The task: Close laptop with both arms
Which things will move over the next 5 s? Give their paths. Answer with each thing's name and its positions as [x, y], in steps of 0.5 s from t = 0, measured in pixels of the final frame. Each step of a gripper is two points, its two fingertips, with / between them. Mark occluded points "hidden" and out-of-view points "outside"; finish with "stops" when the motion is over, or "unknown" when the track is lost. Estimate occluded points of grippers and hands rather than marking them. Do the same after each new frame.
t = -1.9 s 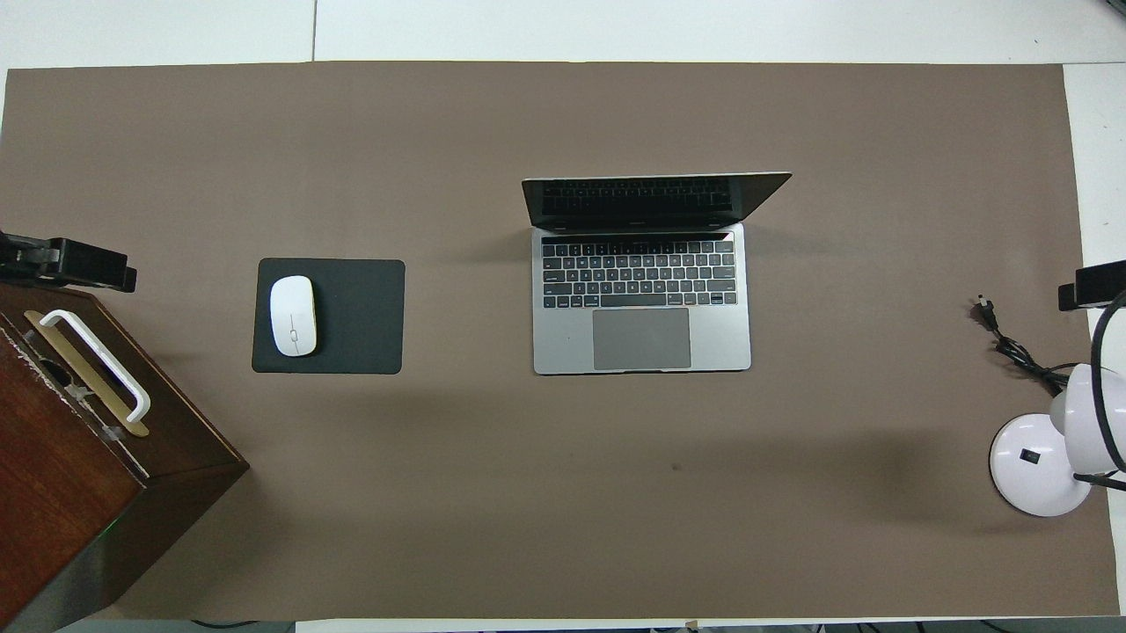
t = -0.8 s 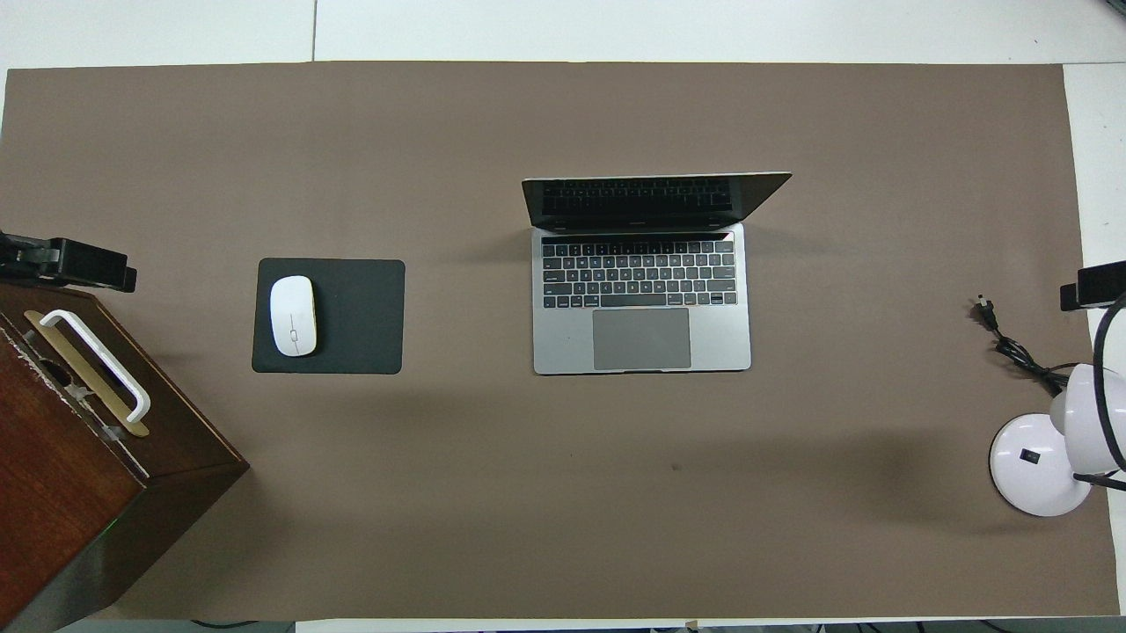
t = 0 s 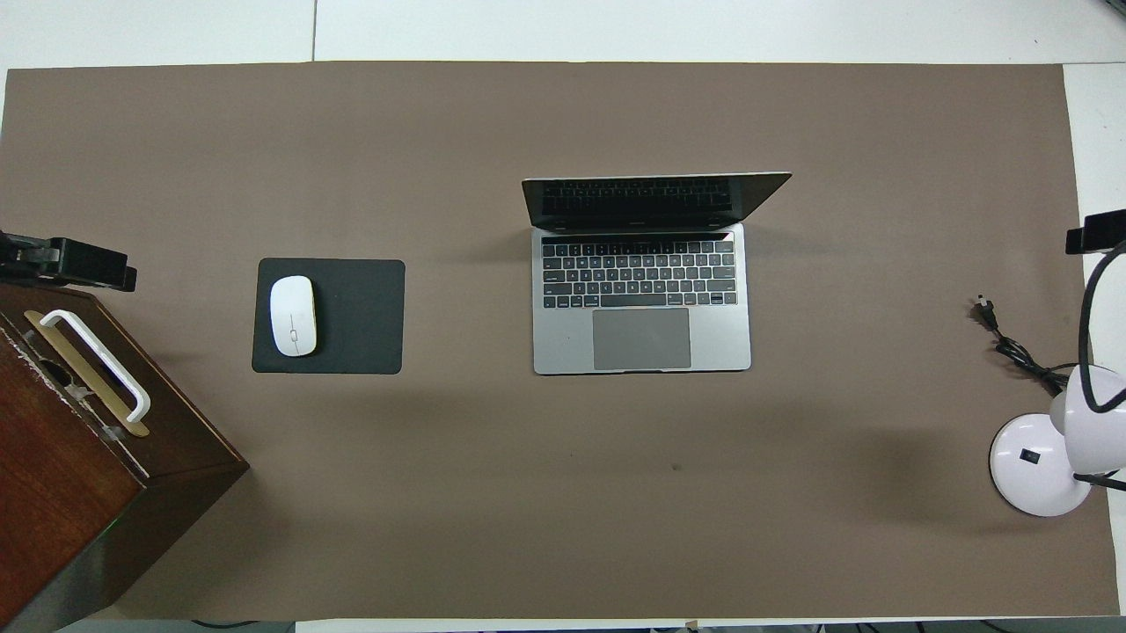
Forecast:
robot's left gripper: [123, 278]/[27, 275] [117, 274]/[43, 271] [78, 238]/[77, 238] [122, 238]/[121, 238] [229, 243]/[228, 243] [343, 254]/[343, 254] [430, 282]/[429, 282] [501, 297]/[501, 296] [520, 302]/[519, 302] [539, 314]/[538, 313] [554, 325]/[553, 325]
robot's right gripper: outside/[1075, 239] [1090, 176]/[1079, 176] [984, 65]/[983, 65] [812, 53]/[811, 53] [709, 90]/[708, 90] [690, 103]/[689, 103] [685, 110]/[684, 110] [677, 124]/[677, 124] [678, 141]/[677, 141] [666, 169]/[665, 169] [678, 216]/[678, 216]

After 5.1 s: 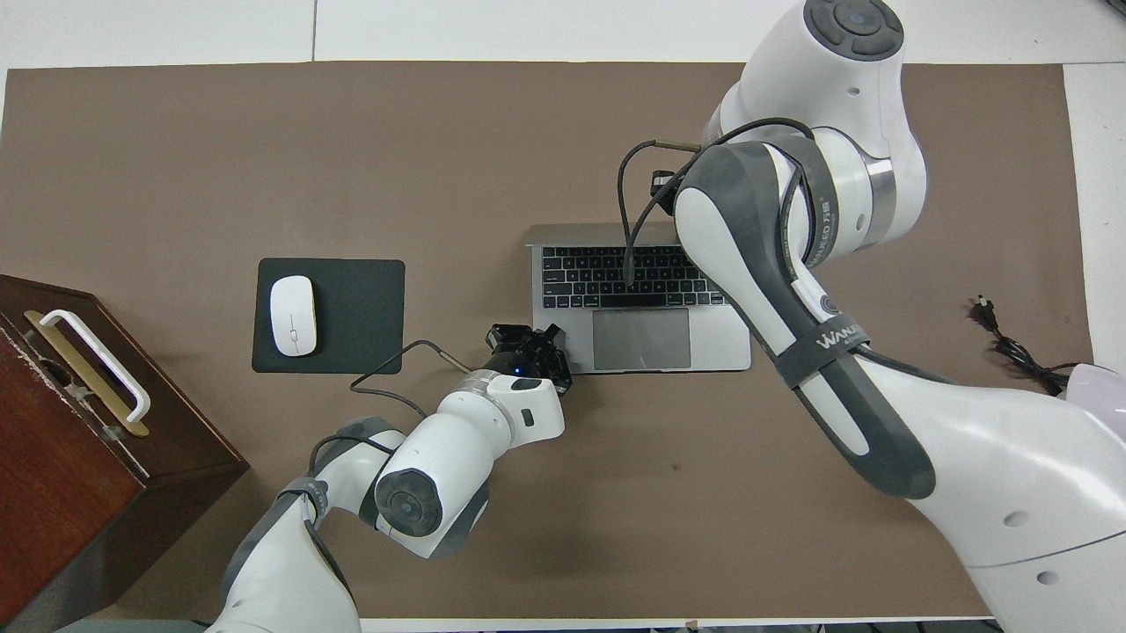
robot's left gripper: [554, 327]/[554, 326] [552, 331]/[551, 331] [549, 338]/[549, 337] [545, 344]/[544, 343] [544, 345]/[543, 345] [544, 345]/[543, 345] [544, 345]/[543, 345] [544, 345]/[543, 345] [537, 347]/[536, 347] [491, 343]/[490, 343] [443, 348]/[442, 348]
robot's right gripper: [683, 223]/[682, 223] [682, 237]/[682, 236] [683, 253]/[682, 253] [680, 265]/[679, 264] [679, 273]/[679, 273] [679, 274]/[679, 274] [689, 247]/[688, 246] [789, 157]/[778, 155] [958, 134]/[896, 131] [1090, 179]/[987, 177] outside/[1110, 220]

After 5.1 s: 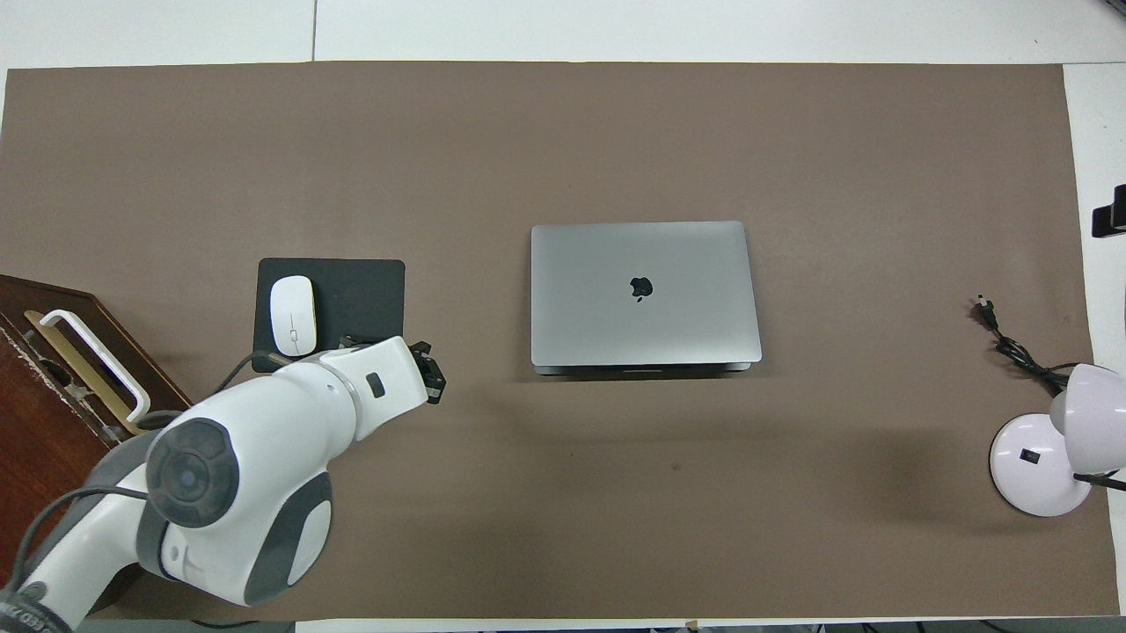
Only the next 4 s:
robot's left gripper: [424, 347]/[424, 346] [356, 335]/[330, 326] [285, 315]/[205, 300] [212, 278]/[123, 269] [152, 260]/[58, 258] [161, 262]/[69, 261] [158, 265]/[67, 264] [152, 254]/[59, 253] [154, 253]/[61, 252]
robot's right gripper: outside/[1104, 222] outside/[1064, 222] outside/[1059, 220] outside/[1043, 250] outside/[1055, 259] outside/[1049, 274] outside/[1037, 275] outside/[1031, 276] [1113, 288]/[1013, 285]

